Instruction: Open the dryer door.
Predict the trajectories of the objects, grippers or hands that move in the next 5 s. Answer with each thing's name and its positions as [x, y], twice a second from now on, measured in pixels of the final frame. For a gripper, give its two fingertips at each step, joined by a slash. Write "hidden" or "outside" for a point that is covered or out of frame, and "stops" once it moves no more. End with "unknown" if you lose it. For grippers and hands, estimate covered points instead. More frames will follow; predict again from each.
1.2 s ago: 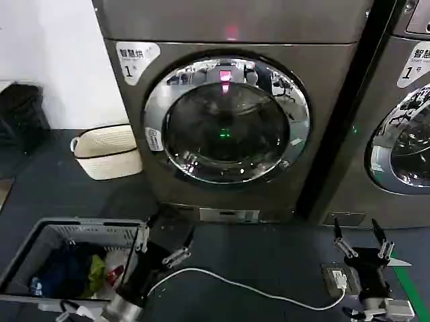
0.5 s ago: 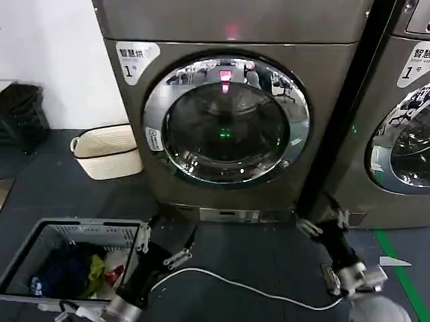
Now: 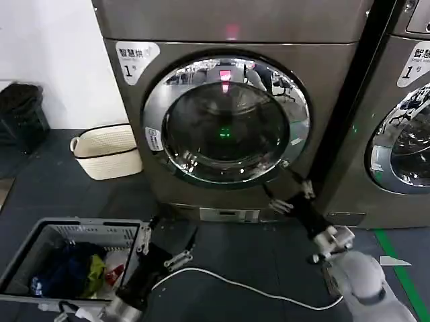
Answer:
round chrome and glass dryer door: [226, 121] [226, 121] [226, 121] [226, 121] [226, 121] [226, 121] [226, 121] [226, 121] [223, 129] [226, 144] [230, 155]
left gripper: [163, 213]/[198, 227] [163, 213]/[198, 227] [162, 212]/[196, 226] [160, 210]/[193, 226] [159, 211]/[191, 228] [158, 212]/[189, 230] [157, 214]/[189, 233] [155, 217]/[188, 235] [141, 212]/[173, 234] [82, 199]/[118, 220] [85, 181]/[117, 201]
right gripper: [263, 184]/[290, 169] [239, 172]/[264, 154] [219, 164]/[242, 147] [202, 162]/[224, 144] [183, 159]/[206, 140] [165, 156]/[189, 137] [155, 157]/[179, 138] [147, 159]/[169, 138] [145, 184]/[161, 155] [170, 220]/[169, 184] [213, 246]/[207, 203]

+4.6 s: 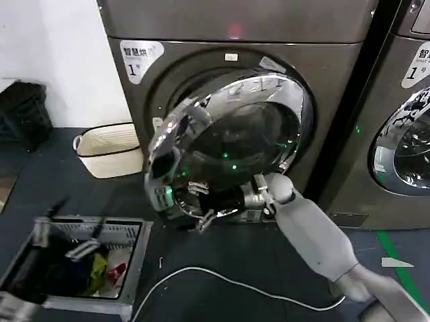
round chrome and glass dryer door: [227, 147] [231, 157] [235, 167] [251, 177] [313, 202] [363, 187] [391, 168] [391, 163] stops
left gripper: [69, 197]/[105, 216] [89, 177]/[120, 198] [121, 163]/[147, 185] [195, 172]/[216, 197] [255, 181]/[277, 215] [310, 189]/[327, 224] [345, 190]/[359, 223] [333, 187]/[345, 220] [282, 203]/[287, 236] [178, 191]/[168, 212] [140, 206]/[128, 222]
right gripper: [176, 227]/[171, 190] [222, 250]/[216, 206] [282, 263]/[282, 217] [374, 240]/[402, 210] outside outside outside outside outside outside outside

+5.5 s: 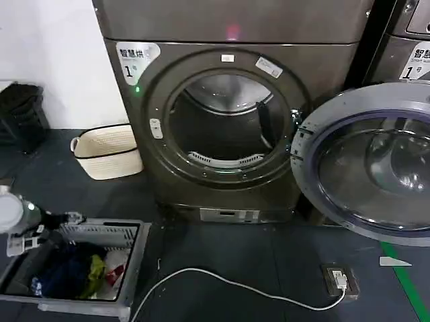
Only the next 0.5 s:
left gripper: [103, 221]/[87, 231] [95, 242]/[79, 253]

